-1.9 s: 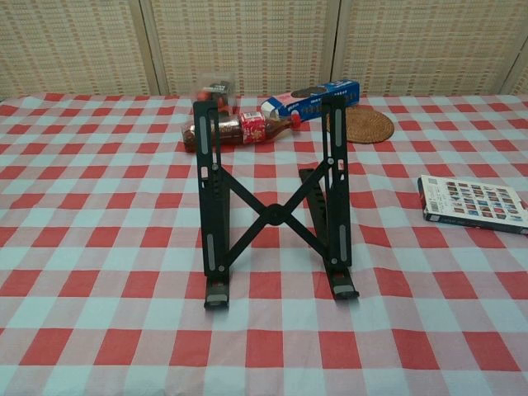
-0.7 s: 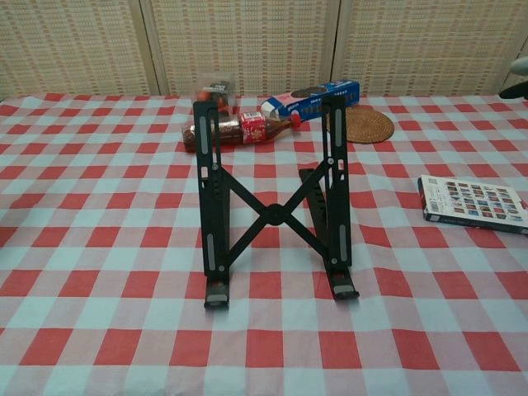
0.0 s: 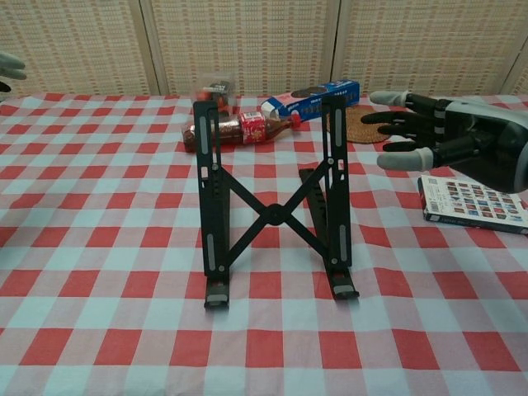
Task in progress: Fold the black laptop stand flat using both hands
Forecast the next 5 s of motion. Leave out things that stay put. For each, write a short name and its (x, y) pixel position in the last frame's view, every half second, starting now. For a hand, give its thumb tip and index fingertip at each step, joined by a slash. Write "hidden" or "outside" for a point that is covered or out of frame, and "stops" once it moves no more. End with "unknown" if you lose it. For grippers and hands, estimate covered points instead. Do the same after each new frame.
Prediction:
black folding laptop stand: (275, 205) (258, 210) (250, 213) (246, 215) (238, 224) (238, 229) (238, 233) (238, 236) stops
left robot hand: (25, 77)/(24, 64) (51, 95)/(68, 84) (89, 95)/(122, 102) (108, 94)/(158, 109) (92, 140)/(150, 112) (70, 166)/(144, 130) (61, 171)/(139, 135) (62, 167)/(136, 131) (82, 184)/(146, 141) (122, 233)/(180, 179) (144, 266)/(189, 221)
right robot hand: (378, 161)/(370, 97) (338, 169)/(330, 106) (333, 173)/(318, 107) (354, 190)/(322, 107) (387, 234)/(330, 118) (384, 257)/(325, 137) (348, 284)/(288, 168) (348, 322)/(288, 205) (360, 320)/(298, 201) (393, 244)/(328, 128) (412, 184)/(347, 75)

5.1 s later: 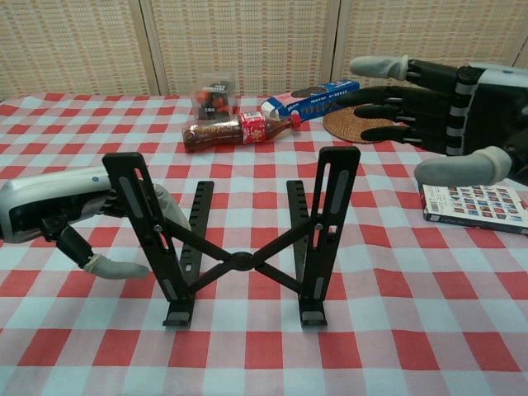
left robot hand: (148, 271)/(189, 230) (158, 283)/(187, 229) (162, 275)/(185, 229) (164, 272)/(183, 229) (158, 269)/(179, 224) (156, 267)/(177, 222) (154, 264)/(177, 220) (154, 264)/(176, 220) (154, 262)/(175, 218) (153, 262)/(175, 218) (154, 257)/(177, 221)
right robot hand: (415, 172)/(350, 66) (417, 176)/(350, 68) (421, 176)/(354, 68) (419, 185)/(355, 86) (398, 237)/(352, 176) (364, 265)/(340, 234) (339, 267)/(331, 250) (330, 265)/(325, 249) (320, 270)/(317, 248) (316, 273)/(313, 250) (314, 273)/(308, 242)

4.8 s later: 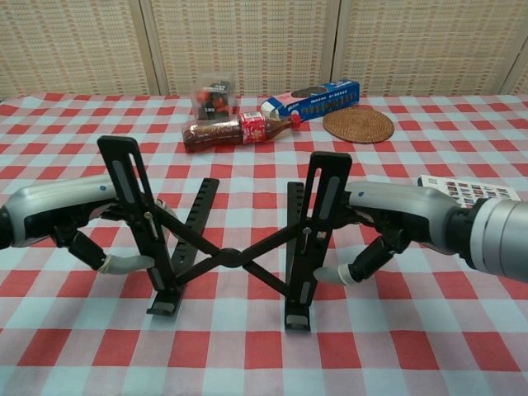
black folding laptop stand: (230, 235) (228, 236) (228, 235) (238, 236) (241, 246) stops
left robot hand: (153, 262)/(174, 218) (155, 249)/(182, 226) (130, 218)/(166, 166) (104, 190)/(140, 132) (97, 179)/(140, 114) (148, 199)/(200, 130) (173, 206)/(225, 145) (178, 210)/(228, 152) (181, 213)/(228, 154) (183, 215)/(228, 156) (184, 216)/(228, 157)
right robot hand: (314, 274)/(311, 251) (314, 271)/(304, 229) (290, 240)/(273, 147) (304, 183)/(301, 89) (336, 168)/(303, 47) (351, 217)/(270, 108) (336, 239)/(253, 147) (326, 252)/(244, 172) (317, 261)/(235, 188) (311, 264)/(229, 194) (309, 265)/(229, 196)

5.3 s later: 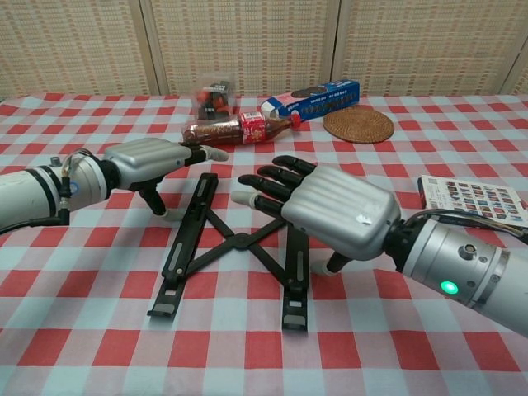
black folding laptop stand: (238, 247) (238, 247) (234, 247) (232, 251) (231, 254) (231, 254) (231, 254) (231, 254) (228, 254) (232, 253) (233, 250)
left robot hand: (184, 216)/(228, 157) (188, 219)/(230, 160) (190, 224)/(230, 163) (184, 221)/(221, 158) (173, 213)/(211, 147) (121, 186)/(154, 120) (108, 185)/(139, 116) (102, 188)/(132, 122) (99, 190)/(128, 124) stops
right robot hand: (310, 266)/(231, 196) (305, 268)/(223, 198) (290, 262)/(210, 186) (277, 256)/(198, 176) (270, 252)/(190, 167) (293, 271)/(186, 214) (285, 266)/(175, 237) (280, 273)/(172, 254) (272, 275)/(171, 262) (264, 274)/(192, 266) (260, 266)/(194, 259)

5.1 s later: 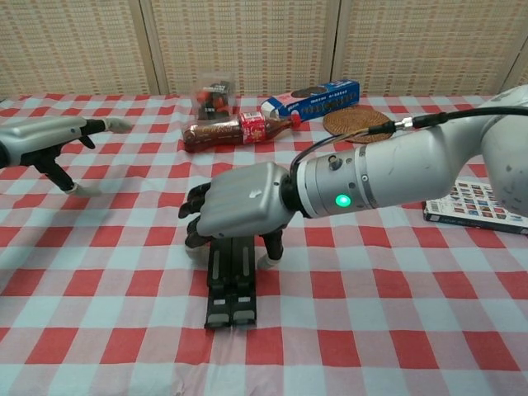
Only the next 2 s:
left robot hand: (101, 193)/(132, 127) (76, 170)/(99, 100) (0, 144)/(9, 75) outside outside
right robot hand: (260, 265)/(193, 257) (281, 200)/(202, 148) (441, 133)/(393, 67) outside outside

